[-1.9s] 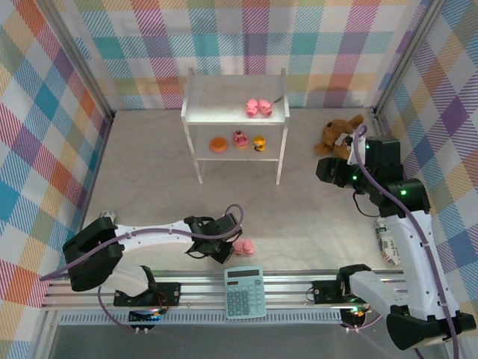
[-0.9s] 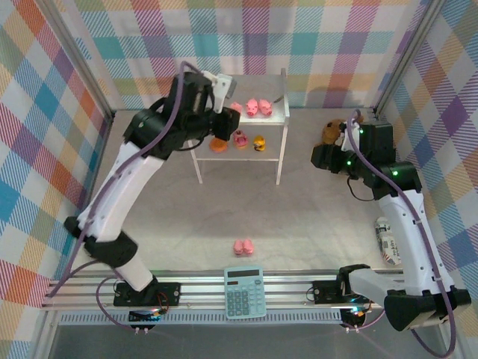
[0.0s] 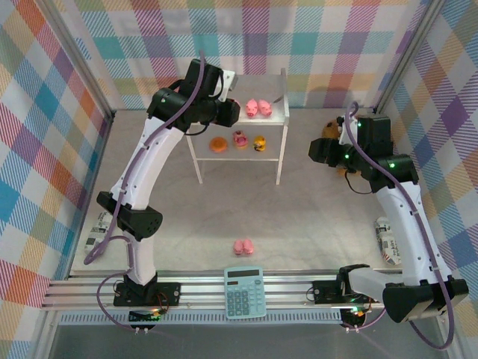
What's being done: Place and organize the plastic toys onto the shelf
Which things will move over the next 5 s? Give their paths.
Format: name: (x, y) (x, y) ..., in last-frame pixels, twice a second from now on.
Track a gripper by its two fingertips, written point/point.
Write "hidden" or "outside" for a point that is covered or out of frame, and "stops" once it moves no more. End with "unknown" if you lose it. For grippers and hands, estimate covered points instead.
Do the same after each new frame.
robot's left gripper: (228, 111)/(235, 113) (228, 108)/(236, 110) (228, 107)/(239, 109) (229, 105)/(241, 108) (230, 106)/(242, 108) (229, 108)/(240, 110) (230, 107)/(241, 109) (232, 109)/(244, 111) (235, 112)/(246, 114) (216, 101)/(230, 104) (211, 192)/(223, 199)
robot's right gripper: (312, 148)/(326, 151) (311, 146)/(326, 149) (311, 146)/(326, 149) (311, 146)/(326, 149) (311, 146)/(326, 149) (312, 146)/(326, 149) (313, 146)/(328, 148) (314, 146)/(328, 148) (314, 146)/(329, 148) (314, 146)/(329, 148) (318, 159)/(335, 162)

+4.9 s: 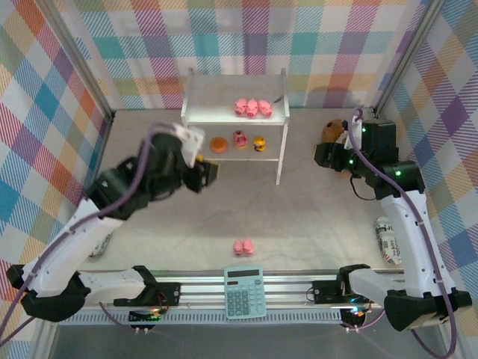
pink toy pig: (248, 247) (248, 247) (248, 247) (249, 245) (254, 245) (260, 245) stops
robot's left gripper: (205, 159)/(217, 165) (227, 236)/(238, 243) (234, 243)/(245, 247) (236, 245)/(243, 247) (235, 244)/(239, 246) (226, 220)/(229, 221) (229, 228)/(242, 234) (232, 248)/(245, 253) (235, 255)/(248, 260) (239, 248)/(239, 249) (230, 223)/(230, 223)
robot's right gripper: (318, 151)/(335, 154) (319, 171)/(335, 173) (318, 170)/(334, 172) stops

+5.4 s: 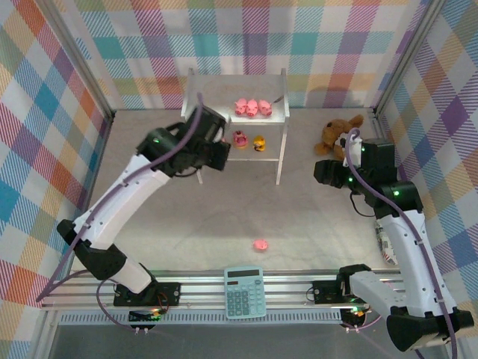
robot's left gripper: (220, 152)/(221, 152) (217, 117)/(218, 117) (218, 112)/(220, 113) (221, 112)/(226, 113) (219, 111)/(228, 113) (219, 111)/(230, 113) (213, 101)/(226, 104) (226, 181)/(238, 188) (246, 238)/(257, 247) (249, 247)/(258, 253) (243, 247)/(253, 252)

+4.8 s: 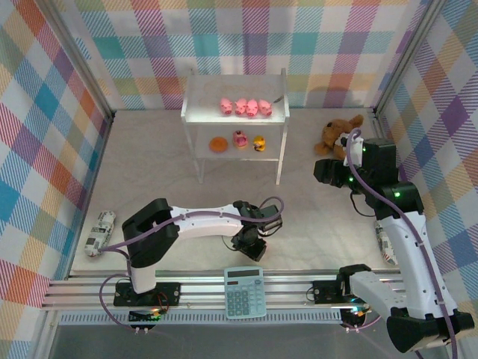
pink toy pig: (260, 245) (261, 245) (263, 239) (264, 238) (264, 237) (264, 236) hidden hidden hidden hidden (198, 101)
robot's left gripper: (245, 250)/(255, 256) (242, 246)/(252, 251) (243, 238)/(253, 242) (249, 215)/(260, 219) (256, 221)/(270, 228) (255, 226)/(269, 232) (258, 231)/(271, 236) (261, 234)/(268, 237) (261, 225)/(263, 226) (217, 128)/(221, 128) (195, 105)/(199, 106)
robot's right gripper: (317, 166)/(333, 166) (317, 168)/(333, 169) (316, 171)/(332, 172) (315, 175)/(331, 176) (314, 175)/(330, 176) (314, 174)/(330, 175) (314, 174)/(330, 175) (314, 174)/(330, 175) (314, 173)/(330, 174) (311, 163)/(326, 164) (308, 156)/(323, 157)

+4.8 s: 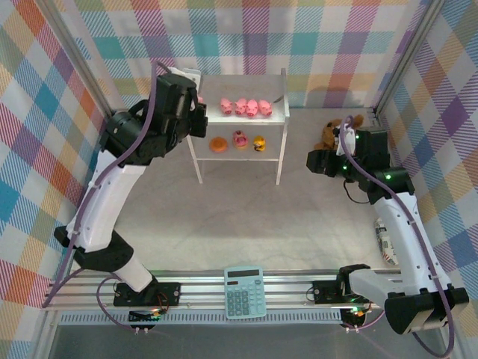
pink toy pig: (198, 101) hidden hidden hidden hidden hidden hidden hidden hidden (214, 105) (214, 105)
robot's left gripper: (193, 108)/(198, 109) (201, 103)/(204, 104) (203, 107)/(207, 107) (205, 108)/(212, 109) (203, 108)/(215, 109) (203, 108)/(218, 109) (206, 109)/(221, 110) (209, 108)/(225, 109) (199, 103)/(217, 104) (194, 112)/(212, 114) (172, 122)/(192, 124)
robot's right gripper: (309, 158)/(324, 159) (307, 155)/(322, 156) (307, 154)/(321, 155) (307, 154)/(321, 155) (307, 154)/(321, 155) (307, 154)/(322, 155) (307, 153)/(322, 154) (308, 153)/(323, 154) (309, 152)/(324, 152) (307, 117)/(320, 116) (251, 119)/(262, 115)

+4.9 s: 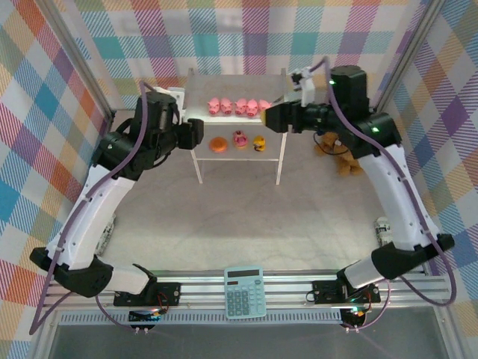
robot's left gripper: (177, 123)/(197, 125) (171, 124)/(191, 125) (167, 124)/(186, 124) (165, 125)/(183, 125) (165, 124)/(184, 123) (165, 124)/(184, 123) (163, 123)/(183, 123) stops
robot's right gripper: (262, 116)/(273, 112) (235, 121)/(248, 117) (231, 121)/(245, 117) (232, 119)/(247, 114) (233, 119)/(248, 115) (234, 119)/(249, 114) (237, 101)/(253, 94) (255, 100)/(273, 94) (253, 112)/(271, 106) (250, 116)/(267, 110) (248, 116)/(265, 109)

